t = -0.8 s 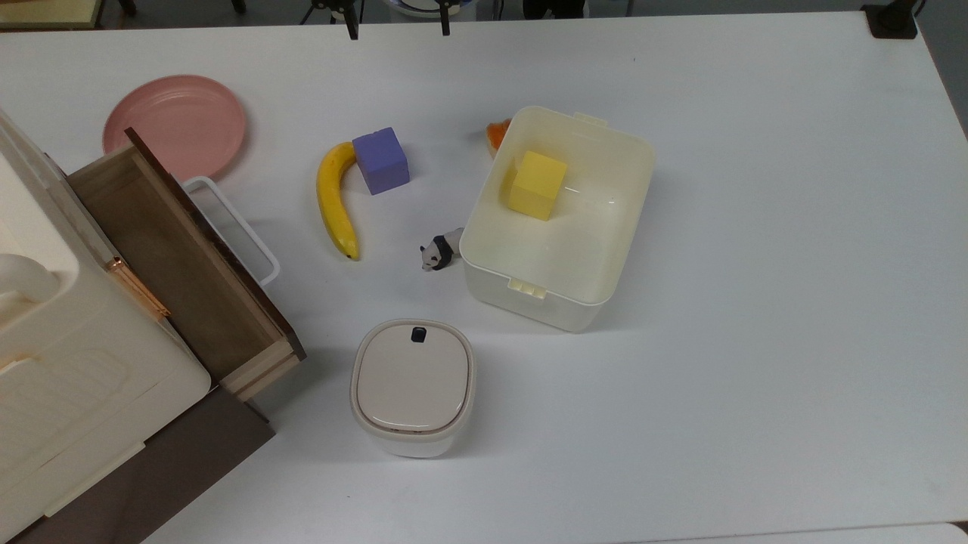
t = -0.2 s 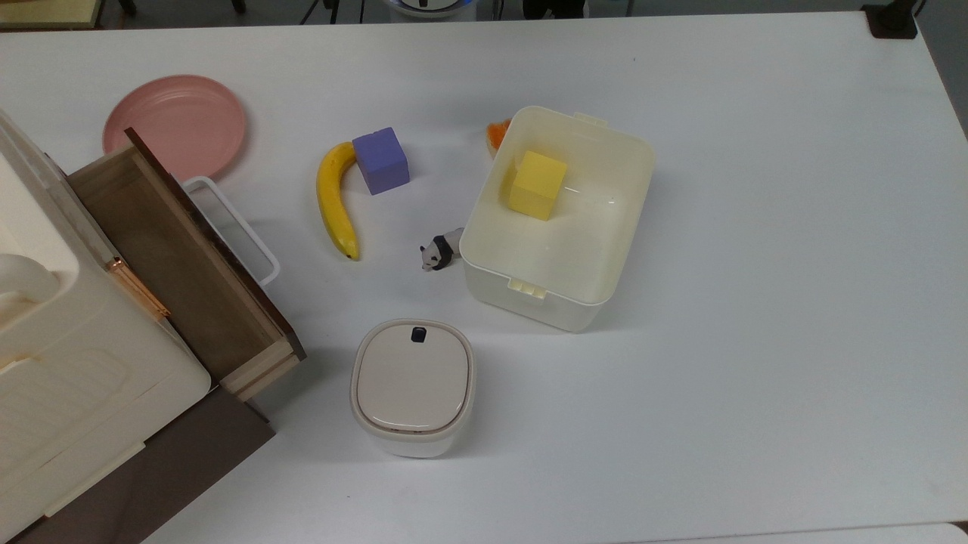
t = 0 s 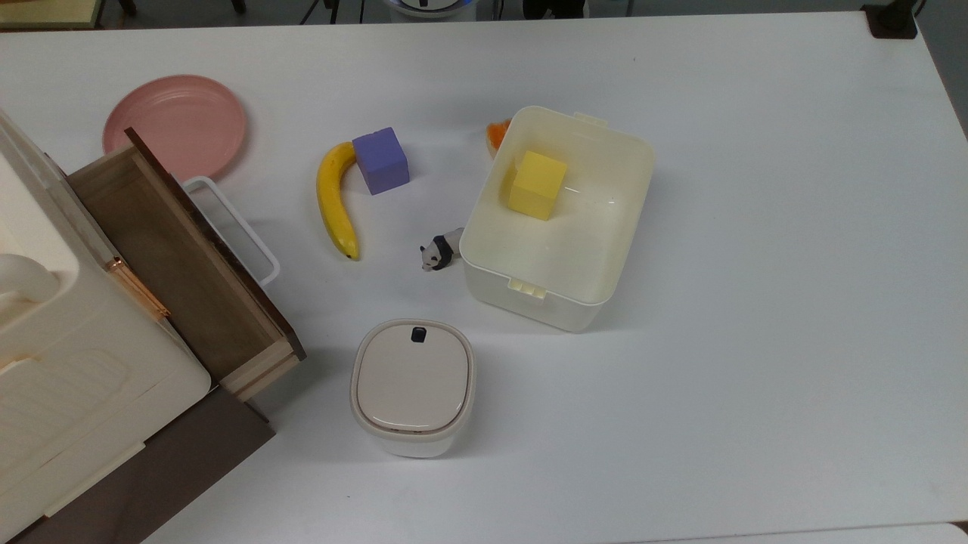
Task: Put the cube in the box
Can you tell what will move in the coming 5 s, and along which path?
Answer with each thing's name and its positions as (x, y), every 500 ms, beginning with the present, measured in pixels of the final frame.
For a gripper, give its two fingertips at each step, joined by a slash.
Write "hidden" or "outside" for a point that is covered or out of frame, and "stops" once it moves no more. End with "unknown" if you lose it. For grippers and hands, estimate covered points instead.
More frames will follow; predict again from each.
gripper: (333, 4)/(419, 2) (341, 26)/(423, 25) (336, 61)/(411, 59) (321, 79)/(390, 76) (285, 85)/(354, 84) (297, 108)/(364, 96) (333, 125)/(395, 103) (349, 147)/(409, 125) (360, 159)/(418, 136) (363, 167)/(420, 144) (365, 168)/(413, 149)

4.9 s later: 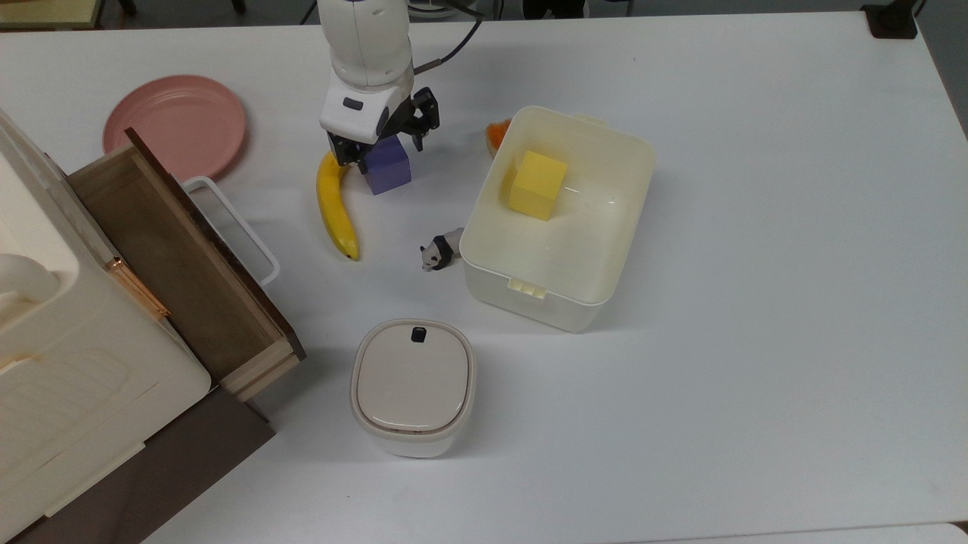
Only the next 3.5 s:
purple cube: (384, 160) (386, 166) (383, 139) (483, 148) (545, 212) (559, 232) stops
gripper: (363, 168)/(415, 147) (367, 170)/(402, 159) (359, 141)/(402, 133) (472, 144)/(516, 137) (479, 162)/(554, 146) (427, 126)/(505, 116) (318, 49)/(402, 56) (323, 55)/(406, 60)

